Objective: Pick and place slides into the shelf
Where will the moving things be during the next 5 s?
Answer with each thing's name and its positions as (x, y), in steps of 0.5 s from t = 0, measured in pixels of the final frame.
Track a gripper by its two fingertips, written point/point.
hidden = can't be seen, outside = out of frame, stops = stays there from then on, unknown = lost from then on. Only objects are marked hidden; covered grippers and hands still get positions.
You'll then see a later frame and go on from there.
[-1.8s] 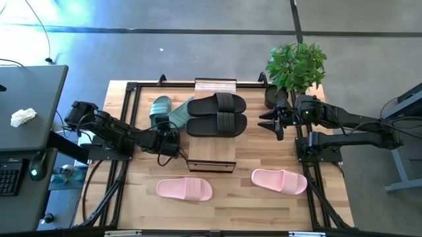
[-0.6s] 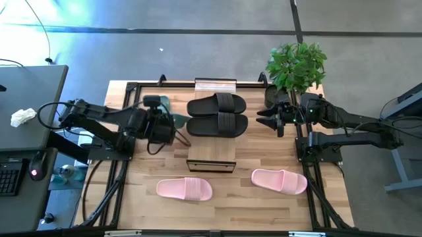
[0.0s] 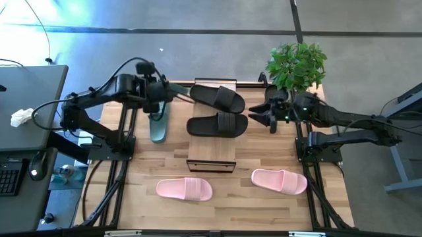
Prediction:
teal slide: (170, 88) (168, 77) (172, 77) (175, 76) (174, 76) (183, 69) (196, 64) (194, 87) (169, 150) (145, 170) (132, 174)
robot's left gripper: (155, 81)/(155, 83) (149, 66)/(149, 67) (149, 65)/(149, 66) (151, 66)/(151, 68) (152, 67)/(152, 69) (146, 63)/(149, 72) (142, 61)/(147, 73) (171, 82)/(173, 93) (167, 88)/(168, 99) (168, 93)/(169, 104) (158, 83)/(161, 94)
robot's right gripper: (248, 115)/(248, 110) (235, 107)/(235, 101) (209, 87)/(211, 79) (192, 84)/(194, 76) (189, 81)/(191, 77) (202, 75)/(203, 73) (226, 56)/(227, 55) (206, 91)/(206, 89) (192, 150)/(192, 147) (162, 189)/(161, 187) (145, 177)/(144, 175)

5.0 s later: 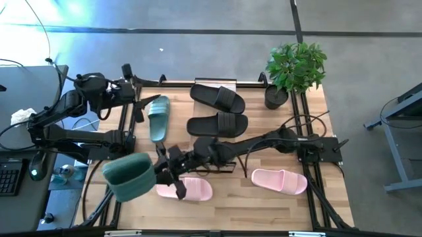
teal slide: (132, 176) (136, 150) (163, 92) (215, 77) (253, 90) (242, 128) (260, 82) (240, 77) (236, 80) (237, 82) (210, 84)
robot's left gripper: (159, 83)/(162, 94) (153, 86)/(155, 96) (157, 90)/(159, 101) (163, 88)/(165, 98) (175, 89)/(177, 100) (182, 89)/(183, 100) (194, 92)/(194, 102) (211, 94)/(210, 104) (215, 95)/(214, 105) (215, 95)/(214, 98) (194, 93)/(194, 96)
robot's right gripper: (145, 178)/(144, 176) (154, 145)/(153, 143) (175, 101)/(175, 99) (238, 86)/(238, 83) (269, 105)/(270, 104) (251, 140)/(252, 139) (250, 97)/(250, 96) (233, 91)/(232, 89) (229, 94)/(229, 92) (229, 94)/(229, 93) (228, 100)/(228, 93)

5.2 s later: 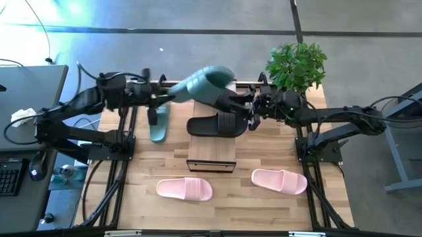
teal slide: (200, 84) (172, 79) (168, 91) (167, 99) (162, 101) (159, 104) (160, 107) (163, 111) (166, 114) stops
teal slide: (159, 118) (159, 118) (159, 118) (157, 119) (153, 119) (150, 120) stops
robot's left gripper: (175, 92)/(176, 94) (145, 86)/(147, 88) (142, 102)/(144, 104) (150, 111)/(152, 113) (144, 113)/(145, 115) (139, 114)/(142, 116) (137, 114)/(145, 120) (139, 110)/(150, 118) (158, 106)/(165, 114) (163, 111)/(167, 120) (165, 116)/(167, 125)
robot's right gripper: (229, 104)/(229, 98) (231, 111)/(231, 105) (231, 118)/(231, 114) (250, 123)/(250, 118) (253, 124)/(253, 119) (262, 133)/(262, 128) (296, 158)/(300, 156) (295, 163)/(298, 161) (289, 179)/(294, 176) (289, 191)/(294, 189) (287, 192)/(293, 190)

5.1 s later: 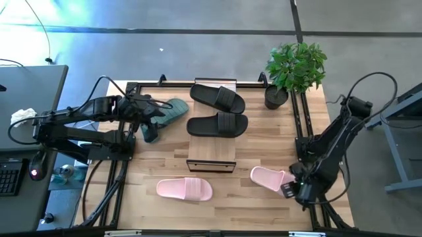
pink slide: (277, 181) (277, 182) (269, 173) (258, 165) (253, 163) (253, 162) (253, 162) (252, 162) (249, 161) (246, 160) (242, 158)
robot's left gripper: (166, 116)/(167, 126) (166, 116)/(167, 126) (166, 116)/(167, 126) (166, 117)/(167, 126) (166, 117)/(167, 127) (166, 117)/(167, 127) (166, 117)/(167, 127) (166, 117)/(167, 127) (166, 117)/(167, 127) (165, 122)/(165, 131) (158, 137)/(157, 146)
robot's right gripper: (294, 191)/(300, 189) (299, 191)/(305, 188) (283, 185)/(287, 183) (276, 165)/(277, 164) (275, 159)/(276, 158) (273, 162)/(274, 162) (270, 160)/(271, 160) (270, 157)/(270, 157) (261, 152)/(261, 152) (262, 150)/(262, 150) (254, 143)/(254, 143)

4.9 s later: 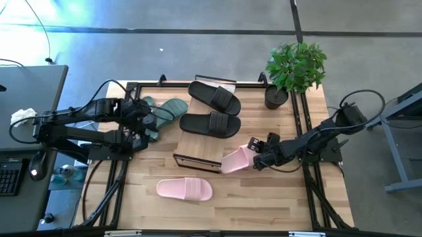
pink slide: (242, 158) (240, 156) (238, 157) (236, 159) (240, 157) (240, 157) (241, 156) (242, 156) (241, 156) (238, 153) (235, 149)
robot's left gripper: (158, 133)/(157, 142) (165, 142)/(165, 151) (173, 151)/(173, 160) (176, 155)/(176, 164) (179, 163)/(177, 169) stops
robot's right gripper: (255, 145)/(255, 145) (256, 141)/(256, 141) (252, 143)/(252, 143) (249, 147)/(249, 147) (247, 146)/(247, 146) (253, 142)/(253, 142) (265, 146)/(265, 146) (261, 150)/(267, 150) (261, 144)/(267, 144) (257, 144)/(263, 144) (258, 143)/(259, 143)

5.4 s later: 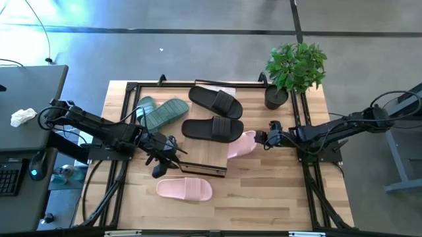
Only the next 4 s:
pink slide: (232, 146) (219, 155) (206, 163) stops
robot's right gripper: (255, 138)/(255, 138) (244, 150)/(244, 150) (231, 161)/(231, 161) (230, 166)/(231, 166) (228, 168)/(234, 170) (235, 169)/(243, 170) (228, 190)/(233, 191) (210, 195)/(214, 196) (209, 196)/(214, 197)

